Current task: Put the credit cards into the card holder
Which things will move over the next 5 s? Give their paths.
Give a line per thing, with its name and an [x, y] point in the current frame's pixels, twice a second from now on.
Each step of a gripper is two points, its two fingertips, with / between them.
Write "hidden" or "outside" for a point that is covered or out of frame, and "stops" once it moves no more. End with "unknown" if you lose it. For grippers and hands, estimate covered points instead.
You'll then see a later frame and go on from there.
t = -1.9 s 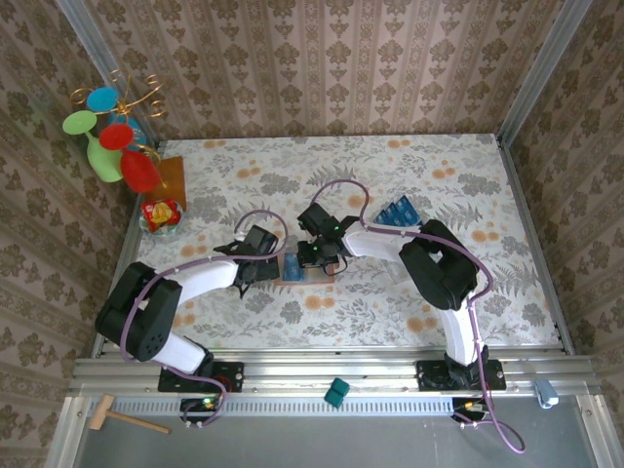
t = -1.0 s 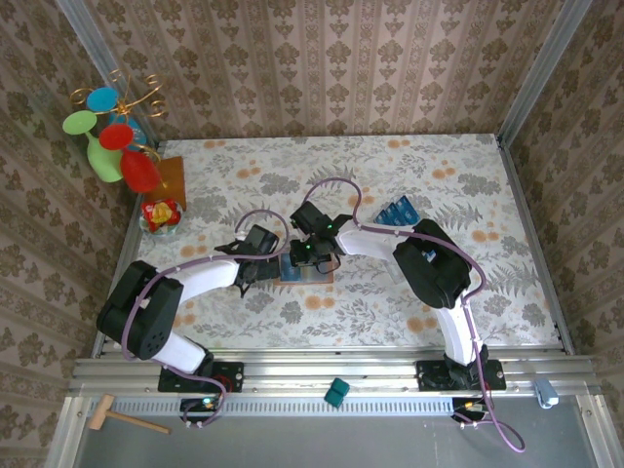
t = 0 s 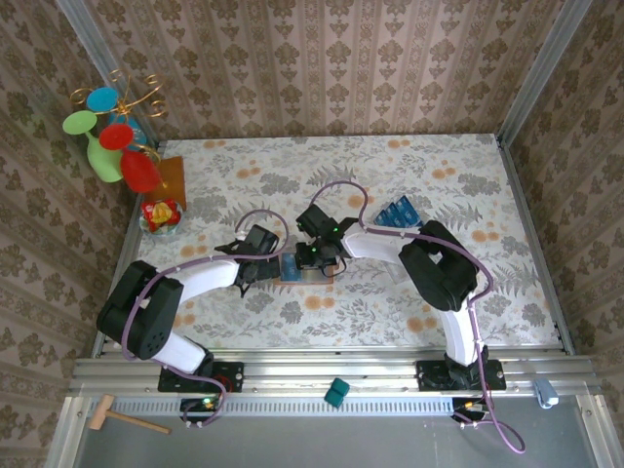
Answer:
robot's left gripper: [235, 269]/[269, 266] [236, 269]/[269, 266] [231, 266]/[265, 262] [225, 260]/[259, 254] [248, 267]/[281, 266] [259, 270]/[292, 272] [262, 266]/[296, 267] [265, 266]/[298, 269] stops
robot's right gripper: [300, 265]/[304, 265] [296, 265]/[299, 265] [294, 261]/[301, 261] [308, 253]/[325, 252] [326, 251]/[336, 250] [326, 251]/[327, 251] [321, 258]/[322, 258] [315, 260]/[316, 260] [314, 259]/[315, 259] [312, 253]/[320, 253] [317, 257]/[319, 257]

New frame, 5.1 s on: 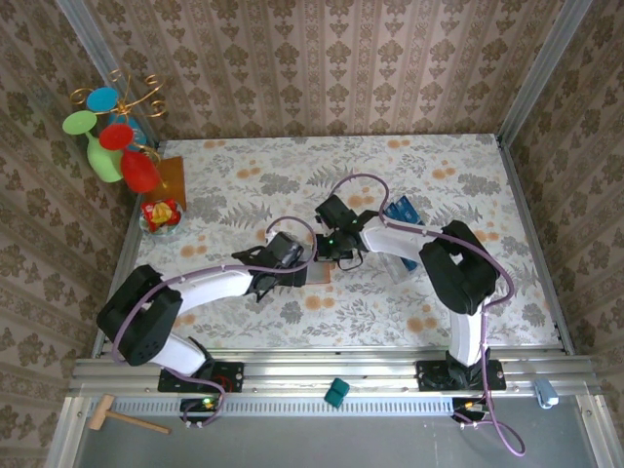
robot's right gripper: [317, 256]/[319, 256] [318, 256]/[319, 256] [314, 258]/[314, 258] [312, 258]/[313, 258] [309, 258]/[316, 258] [313, 257]/[323, 258] [311, 259]/[320, 259] [311, 260]/[321, 261] [309, 262]/[320, 263] [313, 266]/[324, 268] [311, 268]/[327, 274]

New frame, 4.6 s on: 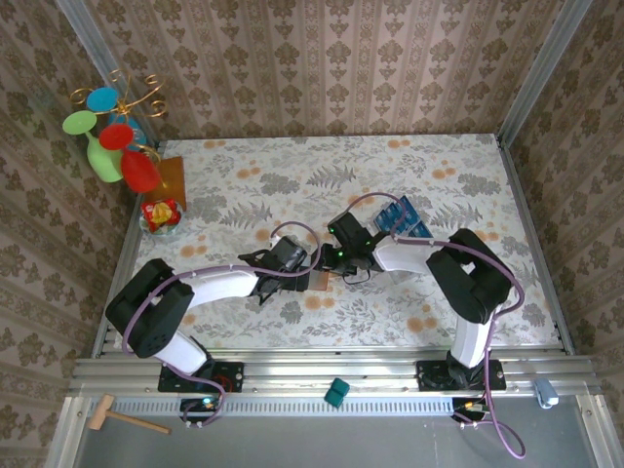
robot's left gripper: [267, 270]/[299, 274] [266, 268]/[299, 272] [265, 267]/[298, 271] [265, 267]/[298, 271] [265, 267]/[298, 271] [264, 268]/[297, 271] [258, 259]/[292, 261] [218, 266]/[251, 259] [220, 267]/[253, 262] [225, 266]/[257, 261] [239, 277]/[273, 274]
robot's right gripper: [313, 266]/[325, 268] [311, 267]/[327, 275] [310, 263]/[324, 275] [316, 250]/[327, 264] [311, 256]/[321, 271] [308, 255]/[318, 271] [306, 254]/[316, 269] [304, 255]/[315, 270] [299, 255]/[311, 268] [290, 249]/[304, 260] [311, 253]/[328, 257]

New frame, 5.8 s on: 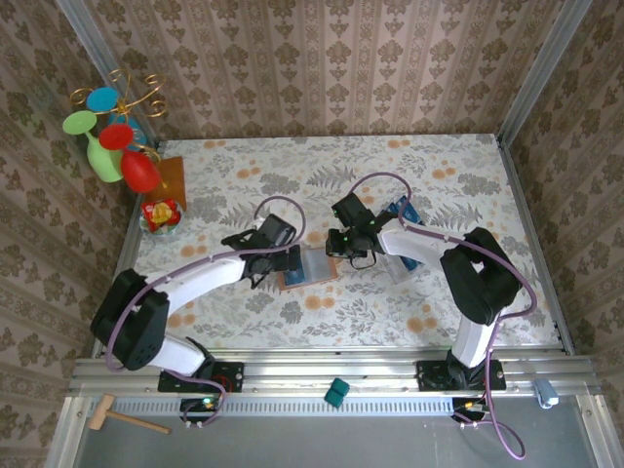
robot's left gripper: [256, 257]/[290, 256] [272, 254]/[305, 257] [269, 258]/[302, 262] [269, 258]/[302, 262] [269, 258]/[302, 262] [267, 254]/[301, 257] [235, 249]/[269, 243] [224, 261]/[258, 253] [226, 264]/[259, 257] [230, 266]/[263, 259] [233, 264]/[266, 259]
robot's right gripper: [330, 250]/[334, 250] [328, 253]/[331, 253] [326, 258]/[331, 258] [325, 261]/[330, 262] [322, 261]/[328, 263] [318, 258]/[326, 261] [291, 257]/[306, 260] [278, 268]/[295, 271] [281, 262]/[298, 265] [310, 257]/[311, 257] [305, 269]/[305, 269]

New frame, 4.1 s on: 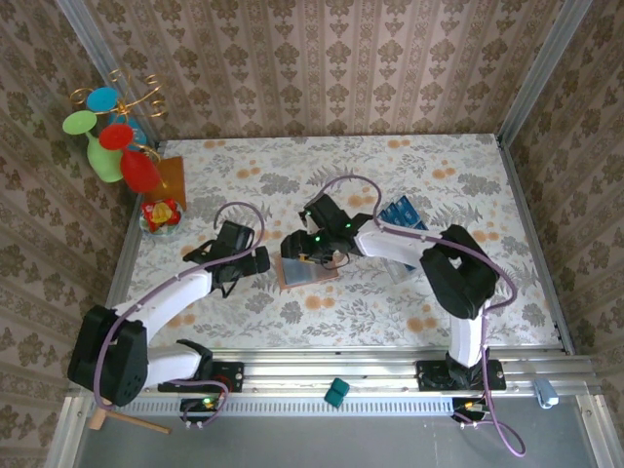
robot's left gripper: [226, 266]/[260, 258] [231, 265]/[264, 259] [233, 264]/[266, 259] [234, 264]/[267, 259] [234, 264]/[267, 259] [235, 264]/[268, 259] [241, 265]/[274, 262] stops
robot's right gripper: [284, 254]/[301, 257] [310, 260]/[311, 260] [303, 269]/[304, 269] [303, 268]/[304, 268] [297, 261]/[298, 261] [295, 266]/[296, 266] [295, 265]/[297, 265] [328, 235]/[340, 235] [385, 243]/[399, 239] [401, 248]/[414, 243] [404, 254]/[412, 250]

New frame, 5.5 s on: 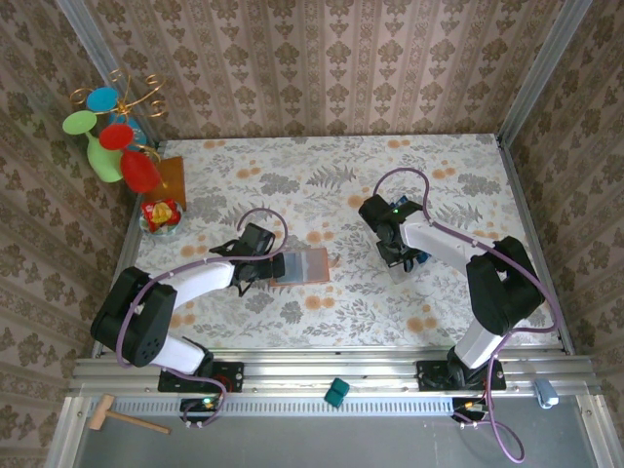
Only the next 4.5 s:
blue credit card: [406, 257] hidden hidden [307, 258] [302, 259] [308, 260] [310, 260] [314, 260] [315, 257] [306, 249]
robot's right gripper: [404, 254]/[408, 253] [401, 247]/[402, 246] [353, 245]/[354, 244] [306, 256]/[306, 256] [305, 256]/[306, 256] [311, 258]/[312, 258] [314, 258]/[315, 258] [320, 259]/[320, 259] [319, 256]/[320, 256] [310, 248]/[311, 248]

